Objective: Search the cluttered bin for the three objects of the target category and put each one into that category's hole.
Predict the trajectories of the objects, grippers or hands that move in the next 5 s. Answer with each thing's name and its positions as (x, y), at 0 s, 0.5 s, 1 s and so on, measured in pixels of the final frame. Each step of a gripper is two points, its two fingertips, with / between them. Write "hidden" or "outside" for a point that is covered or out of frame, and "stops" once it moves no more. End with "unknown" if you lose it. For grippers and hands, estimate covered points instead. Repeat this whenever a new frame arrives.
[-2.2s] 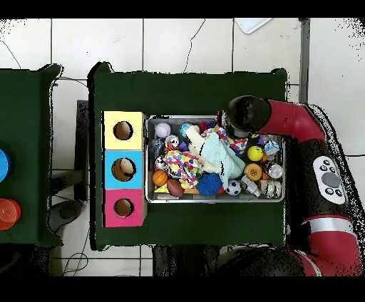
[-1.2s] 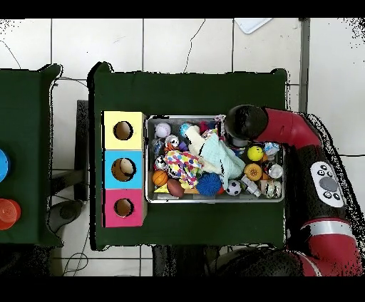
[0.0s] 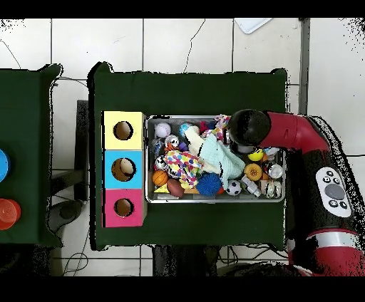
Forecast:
gripper: (236, 138)/(236, 138) (241, 141)/(243, 141) (245, 136)/(257, 135) (241, 141)/(252, 141) (233, 144)/(245, 143) (227, 140)/(238, 139) (225, 136)/(236, 135) (223, 137)/(234, 136) (215, 142)/(226, 141) (215, 140)/(225, 139) (215, 134)/(226, 133)

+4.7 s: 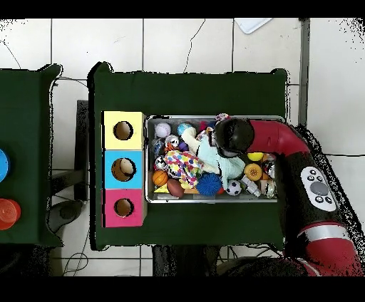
polka-dot cloth: (220, 134) (218, 133) (219, 133) (222, 134) (227, 134) (230, 134) (229, 134) (226, 136) (218, 143) (215, 142) (206, 141)
gripper: (215, 138)/(226, 137) (215, 132)/(226, 131) (219, 130)/(229, 128) (225, 131)/(236, 129) (226, 136)/(236, 135) (227, 138)/(237, 138) (229, 136)/(229, 136) (229, 136)/(229, 136) (229, 140)/(229, 140) (230, 136)/(230, 136) (220, 132)/(220, 132)

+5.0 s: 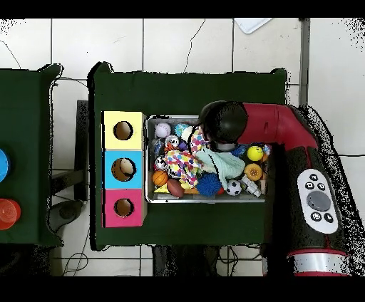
polka-dot cloth: (206, 141) (192, 150) (173, 158) (151, 163) (133, 165) (119, 167) (119, 167) (118, 165) (117, 160) (117, 147) (118, 137)
gripper: (220, 132)/(220, 132) (206, 142)/(206, 142) (183, 150)/(183, 150) (164, 150)/(164, 150) (142, 156)/(142, 156) (130, 159)/(130, 159) (131, 157)/(131, 157) (131, 158)/(131, 158) (129, 150)/(129, 150) (123, 137)/(123, 137) (123, 124)/(123, 124)

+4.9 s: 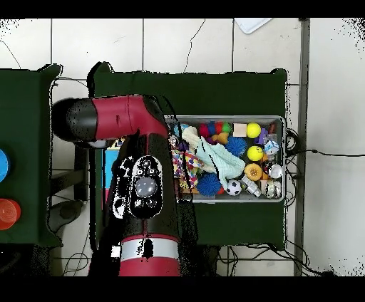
polka-dot cloth: (117, 138) (120, 131) (121, 128) (119, 131) (119, 133) (122, 134) (122, 134) (123, 133) (123, 130) stops
gripper: (123, 126)/(123, 126) (126, 120)/(126, 120) (127, 120)/(127, 120) (127, 126)/(127, 126) (128, 132)/(128, 132) (130, 128)/(130, 128) (130, 128)/(130, 128) (130, 125)/(130, 125) stops

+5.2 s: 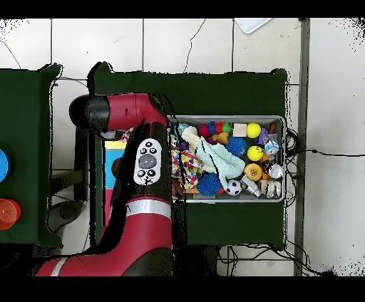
polka-dot cloth: (124, 129) (124, 129) (125, 130) (126, 131) (124, 136) (125, 136) (133, 134) (143, 132) (147, 134) (143, 136) (138, 135)
gripper: (129, 125)/(131, 125) (130, 125)/(130, 125) (131, 125)/(131, 125) (131, 128)/(131, 128) (127, 130)/(127, 130) (129, 124)/(129, 124) (139, 123)/(139, 123) (147, 125)/(147, 125) (149, 130)/(149, 130) (147, 129)/(147, 129) (146, 129)/(146, 129)

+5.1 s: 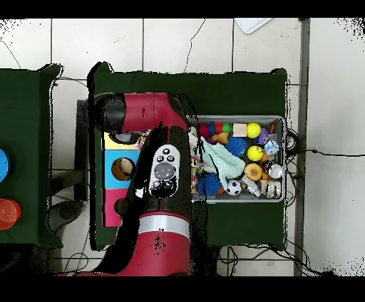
polka-dot cloth: (138, 135) (130, 131) (121, 126) (120, 124) (126, 121) (127, 123) (126, 129) (124, 131) stops
gripper: (147, 129)/(147, 129) (141, 127)/(141, 127) (135, 122)/(135, 122) (134, 121)/(134, 121) (128, 109)/(139, 112) (127, 109)/(138, 113) (125, 120)/(136, 123) (124, 123)/(134, 126) (129, 125)/(129, 125) stops

